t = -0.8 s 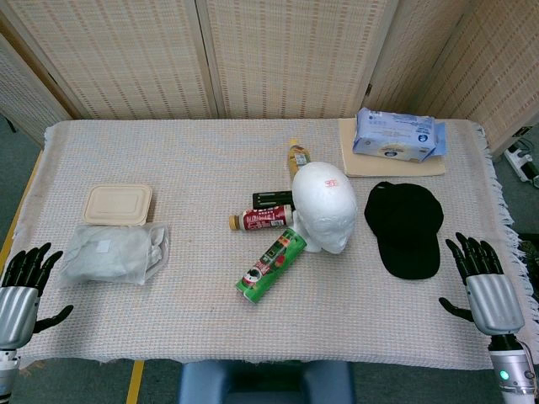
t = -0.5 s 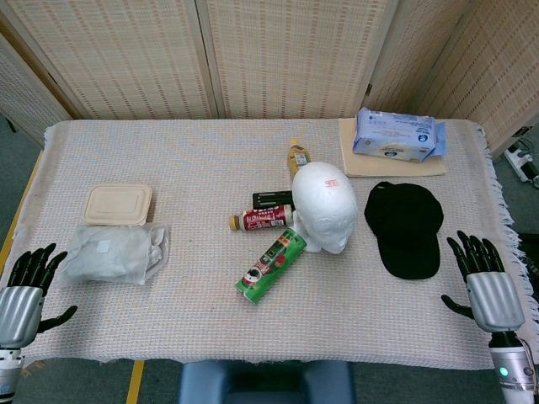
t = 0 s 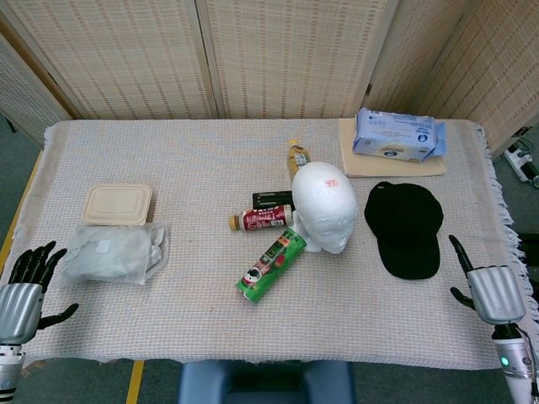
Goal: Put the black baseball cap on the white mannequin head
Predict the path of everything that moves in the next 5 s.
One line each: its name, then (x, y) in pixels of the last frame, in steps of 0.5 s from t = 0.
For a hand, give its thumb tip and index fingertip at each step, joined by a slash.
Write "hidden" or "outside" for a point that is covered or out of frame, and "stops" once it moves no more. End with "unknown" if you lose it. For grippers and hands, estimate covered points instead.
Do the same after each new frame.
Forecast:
black baseball cap: (405, 228) (405, 228) (405, 228) (405, 228) (405, 228) (405, 225) (405, 214) (407, 204) (408, 202) (409, 197) (419, 184)
left robot hand: (77, 305)/(66, 250) (77, 307)/(66, 253) (73, 303)/(60, 249) (70, 301)/(56, 247) (68, 300)/(53, 247) (65, 299)/(50, 246) (63, 297)/(47, 245) (61, 296)/(44, 244) stops
right robot hand: (451, 289)/(451, 237) (448, 297)/(447, 273) (423, 290)/(430, 269) (419, 282)/(425, 264) (417, 280)/(422, 264) (416, 275)/(421, 259) (418, 262)/(425, 244) (421, 249)/(430, 231) (424, 246)/(430, 231) (425, 238)/(430, 226) (434, 219)/(439, 208)

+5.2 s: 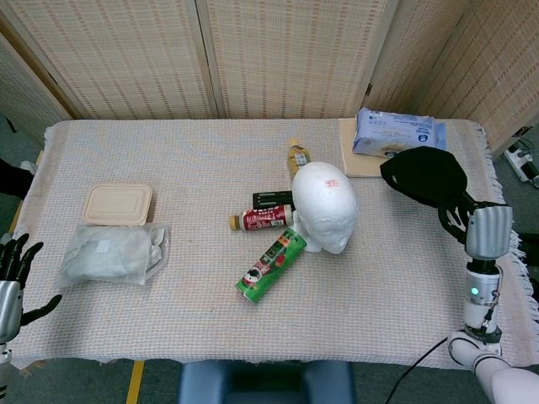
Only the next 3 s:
black baseball cap: (426, 176) (406, 148) (342, 164) (327, 192) (327, 208) stops
right robot hand: (440, 209)/(445, 197) (408, 184)/(416, 175) (353, 209)/(360, 200) (337, 239)/(342, 230) (340, 251)/(337, 238) (374, 266)/(377, 228) (446, 275)/(458, 224)

